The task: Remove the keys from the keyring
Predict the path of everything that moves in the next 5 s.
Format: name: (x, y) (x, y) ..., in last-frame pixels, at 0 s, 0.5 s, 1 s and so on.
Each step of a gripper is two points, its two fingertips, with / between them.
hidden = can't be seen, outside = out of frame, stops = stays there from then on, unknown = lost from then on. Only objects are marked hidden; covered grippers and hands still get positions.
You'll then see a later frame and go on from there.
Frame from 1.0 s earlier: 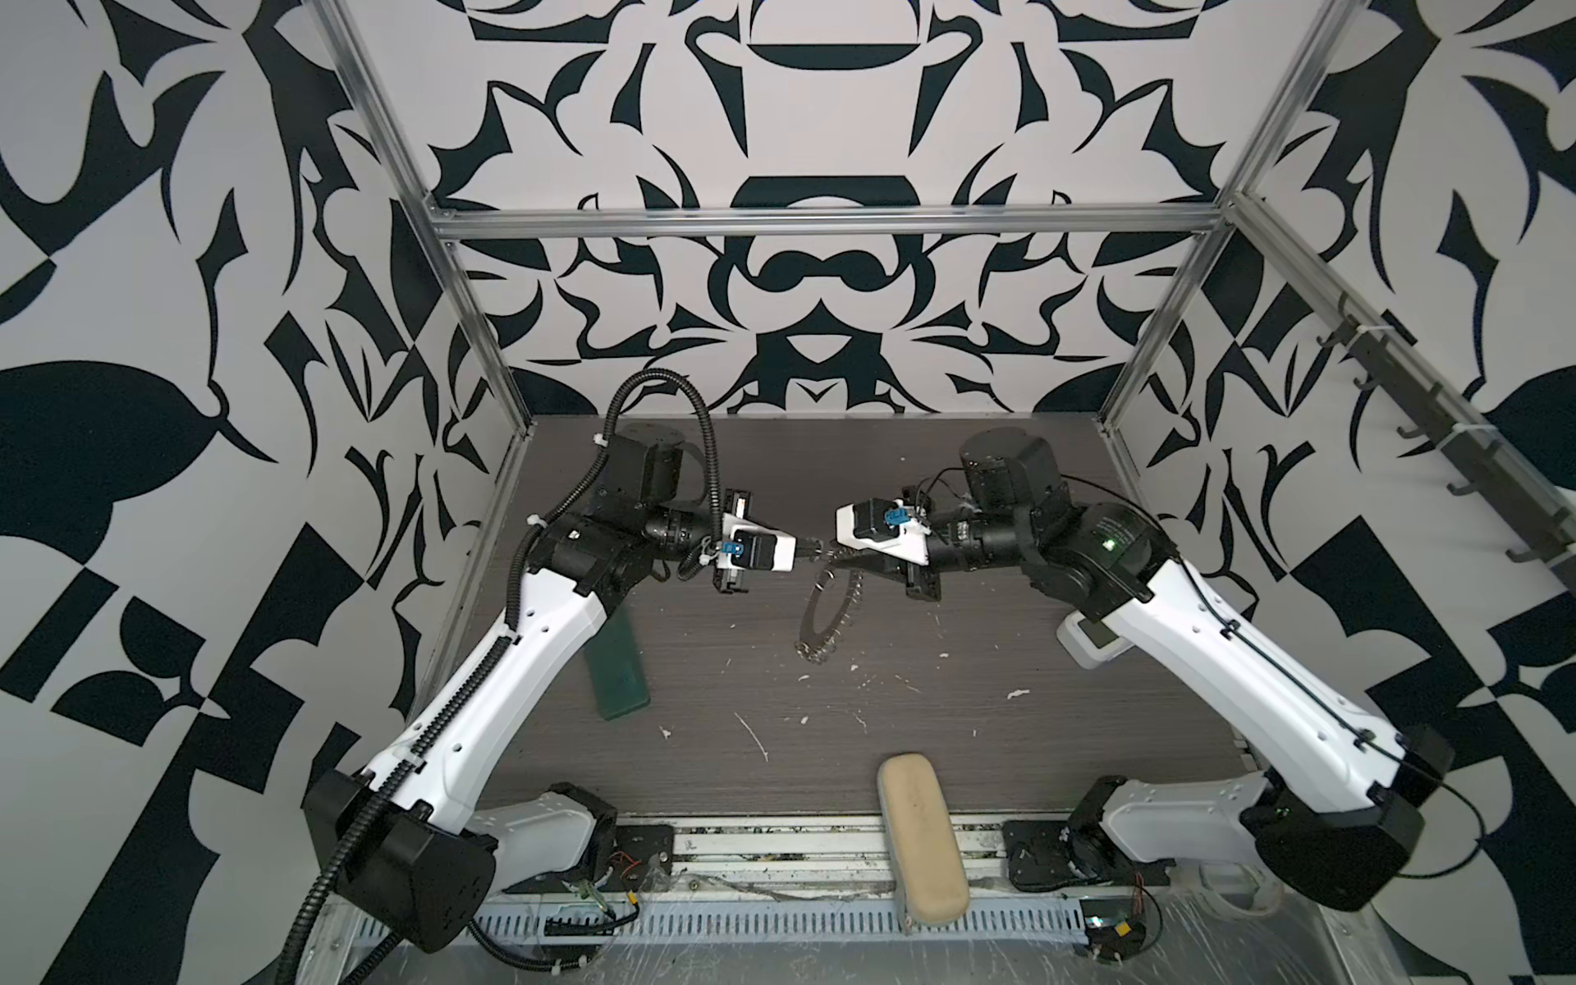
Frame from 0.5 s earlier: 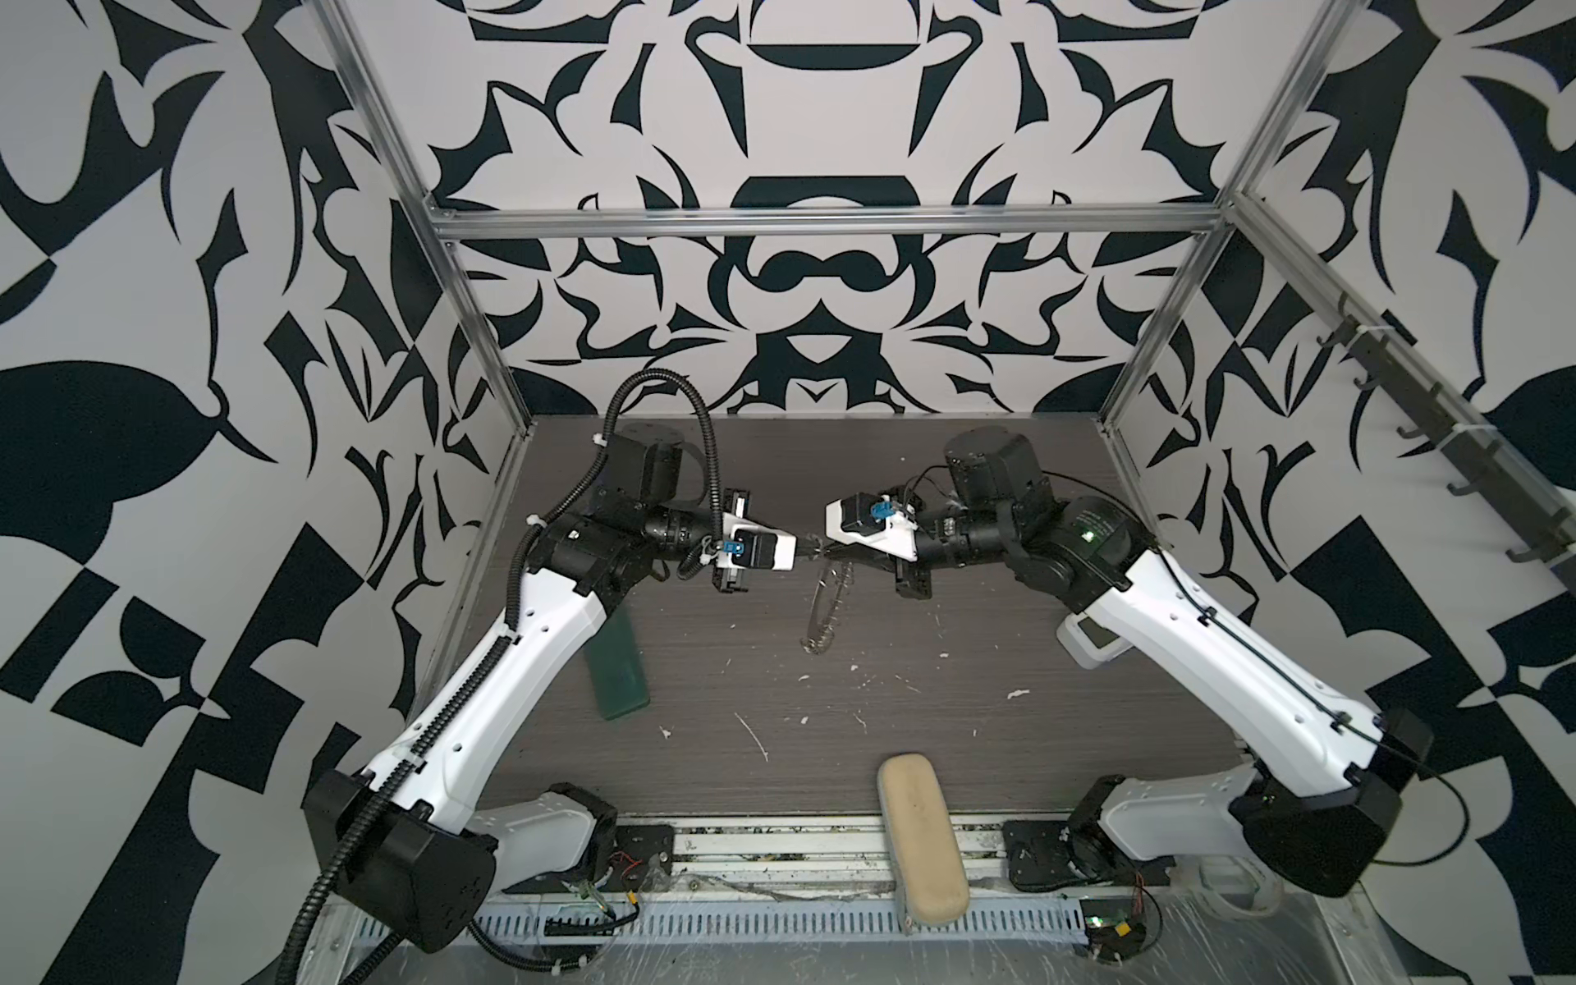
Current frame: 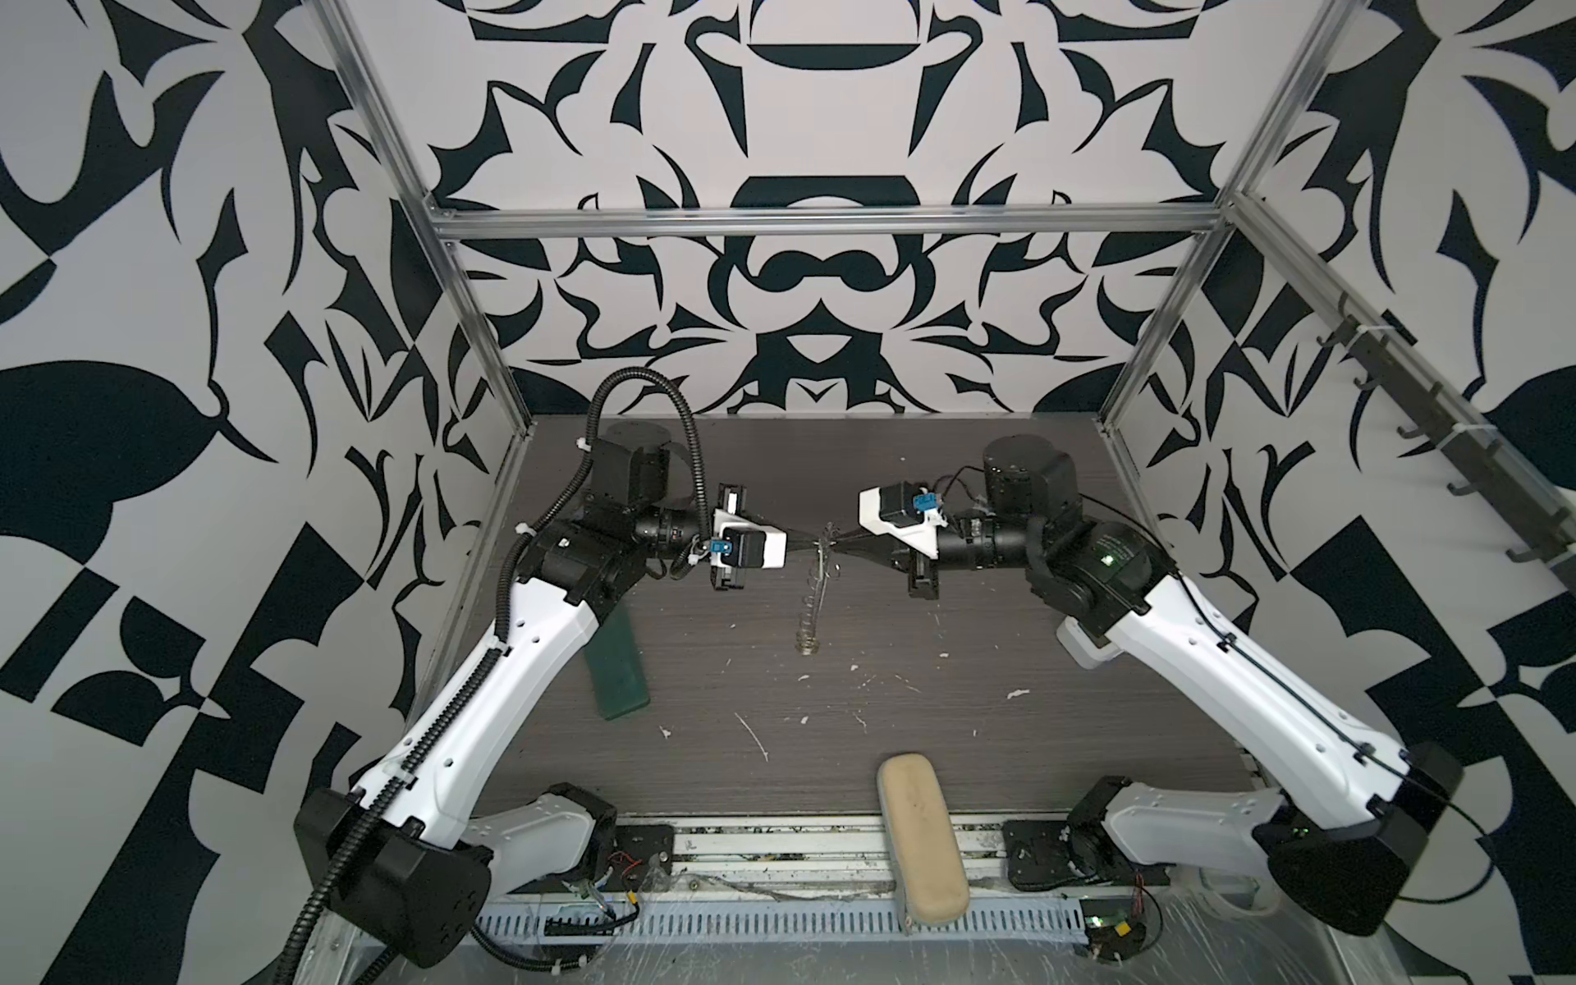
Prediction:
large metal ring with small keyrings: (815, 596) (825, 582) (827, 566) (827, 534) (849, 529) (916, 551) (968, 592) (999, 624) stops
small silver key: (803, 544) (803, 530) (803, 514) (807, 510) (813, 510) hidden hidden hidden hidden hidden (707, 576)
robot's left gripper: (813, 539)/(813, 539) (812, 529)/(812, 529) (812, 512)/(812, 512) (819, 513)/(819, 513) (804, 495)/(804, 495) (750, 457)/(750, 457) (710, 512)/(710, 512) (703, 569)/(703, 569) (700, 587)/(700, 587) (686, 577)/(694, 578) (666, 532)/(720, 535)
robot's right gripper: (837, 543)/(837, 543) (835, 531)/(835, 531) (834, 511)/(834, 511) (836, 480)/(836, 480) (864, 473)/(864, 473) (921, 498)/(921, 498) (996, 542)/(996, 542) (1030, 584)/(1030, 584) (1032, 592)/(1032, 592) (1020, 580)/(1020, 580) (1015, 580)/(1015, 580)

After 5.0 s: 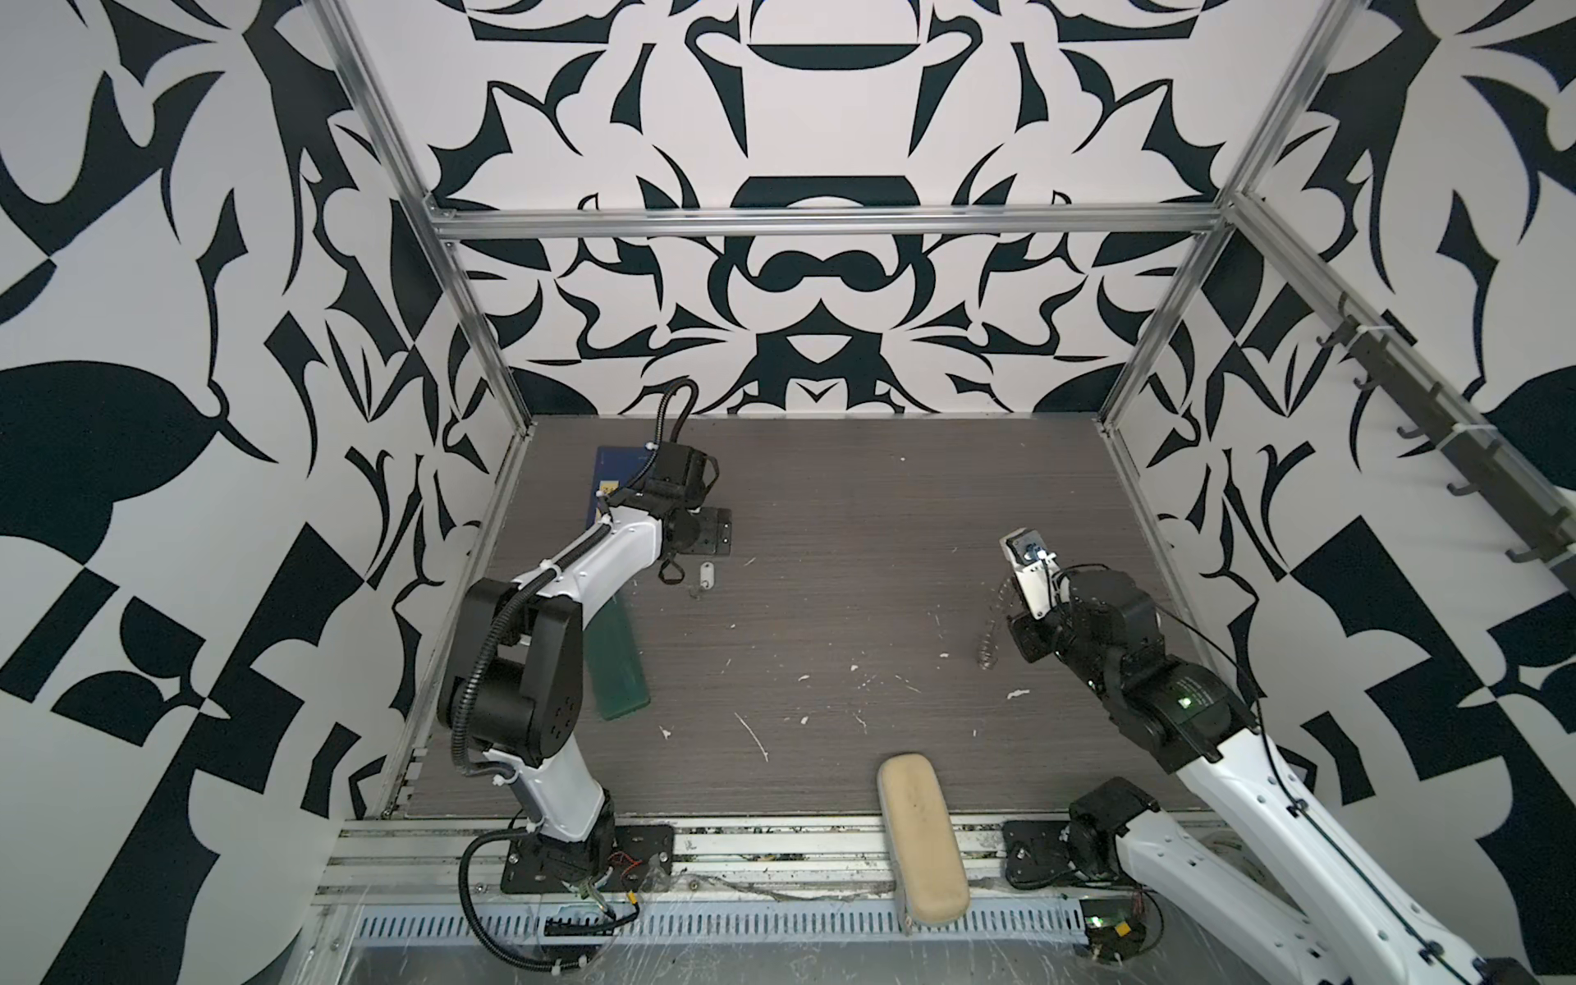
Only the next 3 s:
large metal ring with small keyrings: (997, 621) (975, 630) (953, 608) stops
robot's left gripper: (666, 532)/(720, 535) (665, 516)/(724, 519) (658, 509)/(720, 511) (636, 512)/(700, 515) (598, 537)/(664, 535) (559, 558)/(624, 545) (560, 562)/(622, 549)
robot's right gripper: (1015, 580)/(1015, 580) (986, 579)/(986, 579) (937, 554)/(948, 548) (998, 537)/(1063, 531) (995, 582)/(1056, 581) (991, 563)/(1053, 562) (991, 566)/(1053, 566)

